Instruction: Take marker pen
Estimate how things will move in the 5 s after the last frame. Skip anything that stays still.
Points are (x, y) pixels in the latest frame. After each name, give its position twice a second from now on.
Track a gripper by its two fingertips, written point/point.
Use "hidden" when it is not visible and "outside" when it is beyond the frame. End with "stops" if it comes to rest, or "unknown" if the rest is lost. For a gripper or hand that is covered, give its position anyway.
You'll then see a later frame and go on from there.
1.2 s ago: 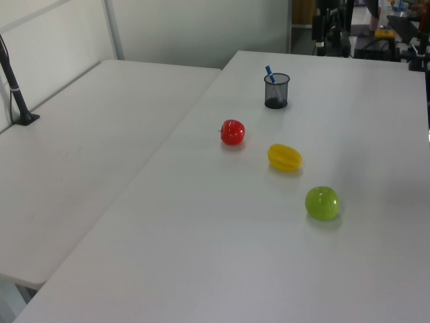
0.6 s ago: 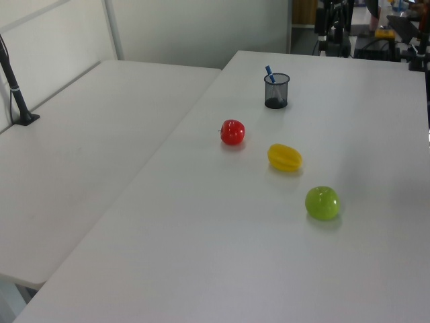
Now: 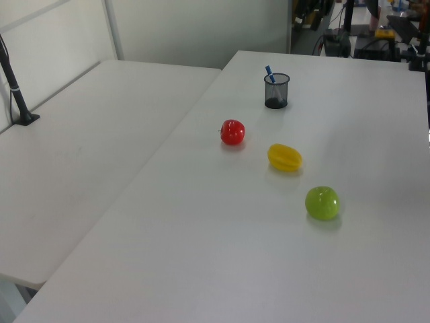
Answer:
blue and white marker pen: (275, 85) (275, 85) (275, 85) (275, 85) (275, 85) (275, 85) (275, 85) (275, 83) (274, 67) (277, 46) (285, 41)
gripper: (311, 30)/(296, 32) (294, 33)/(277, 35) (281, 50)/(264, 55) (274, 62)/(262, 68) (272, 64)/(265, 68) (271, 65)/(264, 69) (269, 67)/(263, 70) (267, 68)/(264, 69) (267, 48)/(264, 49) (270, 24)/(267, 25) (280, 19)/(277, 19)

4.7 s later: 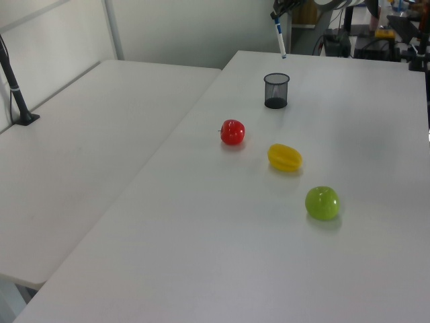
blue and white marker pen: (280, 38) (290, 51) (299, 87) (308, 123) (317, 137) (323, 143) (325, 150) (324, 154) stops
gripper: (275, 17)/(272, 17) (280, 28)/(277, 29) (284, 70)/(282, 71) (285, 111)/(284, 113) (293, 127)/(292, 130) (298, 134)/(297, 136) (301, 146)/(300, 148) (301, 141)/(299, 147) (301, 106)/(292, 117) (330, 60)/(318, 70) (344, 56)/(333, 67)

